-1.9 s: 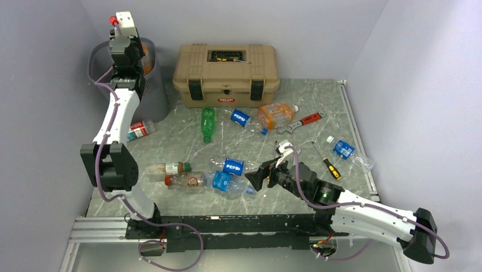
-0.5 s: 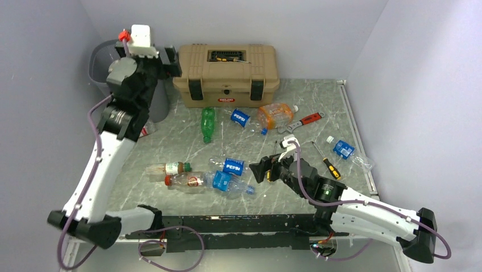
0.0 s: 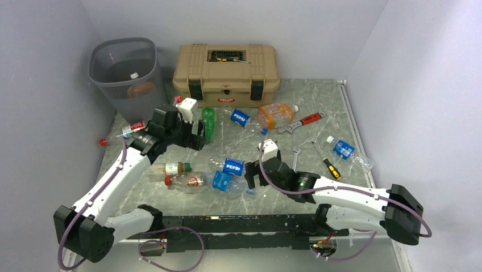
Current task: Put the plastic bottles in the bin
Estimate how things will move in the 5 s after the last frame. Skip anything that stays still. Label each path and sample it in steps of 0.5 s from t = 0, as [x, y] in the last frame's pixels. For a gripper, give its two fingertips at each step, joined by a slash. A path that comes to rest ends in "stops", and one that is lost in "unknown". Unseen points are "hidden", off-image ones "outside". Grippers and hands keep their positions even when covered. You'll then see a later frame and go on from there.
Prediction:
clear bottle with light blue label: [228, 183] [228, 183] [228, 183] [229, 178] [232, 173] [233, 174] [233, 174] [234, 173] [237, 173] [238, 169] [230, 173]
Pepsi bottle: [235, 167] [235, 167] [235, 167] [239, 166] [240, 159] [240, 159] [240, 159] [240, 156] [241, 150] stops
robot's left gripper: [186, 134]/[206, 141] [194, 139]/[213, 144] [191, 137]/[210, 142] [190, 136]/[209, 141] [190, 136]/[209, 142] [189, 136]/[209, 141] [190, 138]/[209, 143] [189, 138]/[209, 143] [190, 139]/[210, 144] [188, 137]/[208, 143] [196, 129]/[212, 141]
robot's right gripper: [245, 175]/[265, 166] [240, 191]/[256, 182] [238, 192]/[255, 182] [234, 191]/[250, 178] [241, 181]/[259, 170] [242, 179]/[258, 183] [235, 174]/[245, 188] [233, 164]/[239, 178] [236, 167]/[238, 170] [238, 167]/[239, 167] [232, 180]/[233, 179]

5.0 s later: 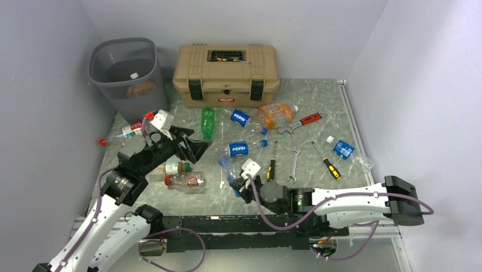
clear bottle with light blue label: [230, 174] [229, 164] [223, 162] [221, 165] [219, 166] [210, 150] [177, 83] [137, 52] [125, 62] [136, 68] [134, 69]
robot's left gripper: [195, 130]/[211, 141] [209, 137]/[219, 152] [213, 142]/[222, 153] [217, 147]/[221, 153] [218, 147]/[221, 152] [212, 142]/[216, 146] [162, 59]/[172, 61] [107, 23]/[117, 23] [105, 45]/[113, 44] [123, 49]/[130, 47] [115, 55]/[122, 52]
robot's right gripper: [231, 181]/[232, 180] [230, 169]/[231, 168] [221, 167]/[222, 166] [216, 171]/[218, 170] [216, 169]/[217, 168] [206, 182]/[225, 162] [228, 179]/[248, 161] [232, 183]/[251, 165] [235, 187]/[253, 168] stops

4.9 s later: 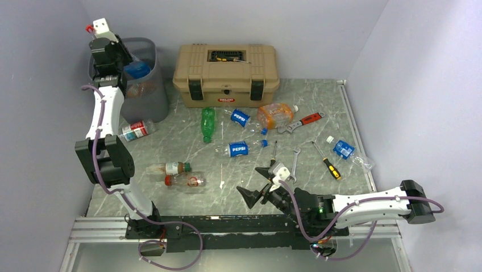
clear bottle with light blue label: [136, 68] [128, 71] [131, 75] hidden hidden [127, 78] stops
yellow and black screwdriver: [273, 162] [273, 162] [273, 162] [273, 162] [273, 162] [273, 162] [271, 161] [263, 159] [257, 156] stops
robot's left gripper: [118, 51]/[125, 49] [106, 54]/[113, 51] [105, 57]/[122, 51] [101, 37]/[128, 29] [174, 82]/[199, 87] [185, 125]/[205, 130] [176, 126]/[198, 128] [179, 127]/[201, 130] stops
robot's right gripper: [237, 186]/[255, 168] [239, 185]/[257, 168] [241, 184]/[259, 168] [241, 182]/[260, 166] [256, 151]/[277, 147] [272, 150]/[288, 159] [260, 147]/[270, 158] [266, 130]/[277, 143] [300, 120]/[310, 136] [296, 113]/[308, 128] [286, 105]/[298, 118]

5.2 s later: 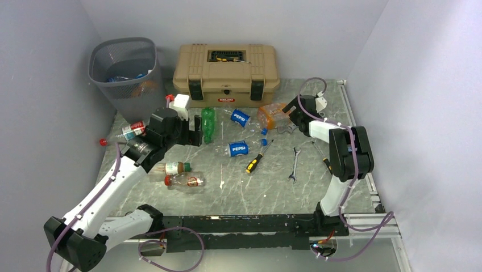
large orange bottle: [276, 116] [276, 116] [275, 117] [274, 115] [267, 127] [248, 157] [239, 162] [231, 167] [230, 164] [229, 164] [227, 170]
robot's left gripper: [180, 128]/[202, 133] [182, 130]/[204, 135] [182, 131]/[204, 136] [182, 131]/[204, 136] [179, 126]/[202, 132] [225, 143]/[232, 157] [233, 150]/[236, 162] [236, 155]/[237, 161] [234, 152]/[235, 160] [232, 148]/[234, 160] [225, 137]/[232, 151]
robot's right gripper: [286, 109]/[298, 122] [283, 107]/[293, 118] [282, 113]/[287, 119] [289, 109]/[293, 115] [280, 120]/[287, 121] [258, 153]/[264, 147] [246, 156]/[250, 148] [239, 155]/[243, 146] [241, 169]/[246, 152] [227, 172]/[228, 166] [225, 180]/[229, 171]

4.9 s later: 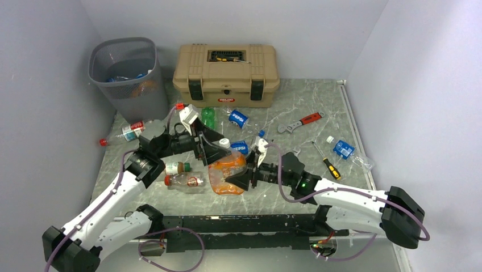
large orange bottle: [227, 170] [227, 169] [227, 168] [225, 168] [203, 121] [176, 96] [149, 71] [132, 65] [137, 70] [142, 75] [143, 79]
robot's left gripper: [224, 137]/[231, 151] [228, 141]/[233, 152] [229, 143]/[232, 150] [229, 143]/[231, 148] [196, 100]/[203, 103] [125, 23]/[135, 24] [114, 25]/[124, 26] [128, 50]/[135, 51] [124, 64]/[145, 66] [96, 45]/[119, 42] [129, 53]/[150, 50]
robot's right gripper: [226, 179]/[229, 170] [224, 178]/[229, 169] [225, 174]/[231, 165] [221, 179]/[232, 163] [241, 167]/[255, 149] [240, 176]/[255, 162] [242, 180]/[255, 164] [239, 185]/[251, 169] [239, 185]/[251, 169] [238, 184]/[251, 168] [239, 178]/[254, 164]

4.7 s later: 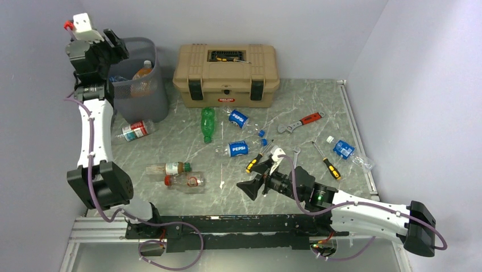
Pepsi bottle: [240, 148] [240, 148] [240, 148] [240, 148] [240, 148] [240, 147] [239, 142] [238, 141] [234, 153] [230, 165] [228, 169]
robot's left gripper: [103, 44]/[123, 40] [154, 60]/[177, 61] [184, 139]/[202, 143] [198, 139]/[215, 146] [193, 136]/[212, 143] [192, 136]/[211, 143] [192, 136]/[211, 143] [191, 135]/[210, 142] [179, 129]/[201, 135] [194, 129]/[212, 144] [211, 137]/[224, 154]
robot's right gripper: [237, 183]/[250, 168] [242, 161]/[261, 153] [251, 143]/[269, 145] [247, 141]/[261, 149] [234, 141]/[246, 156] [234, 141]/[244, 158] [234, 137]/[240, 150] [234, 139]/[238, 147] [233, 137]/[240, 140] [228, 174]/[234, 166] [228, 173]/[234, 165]

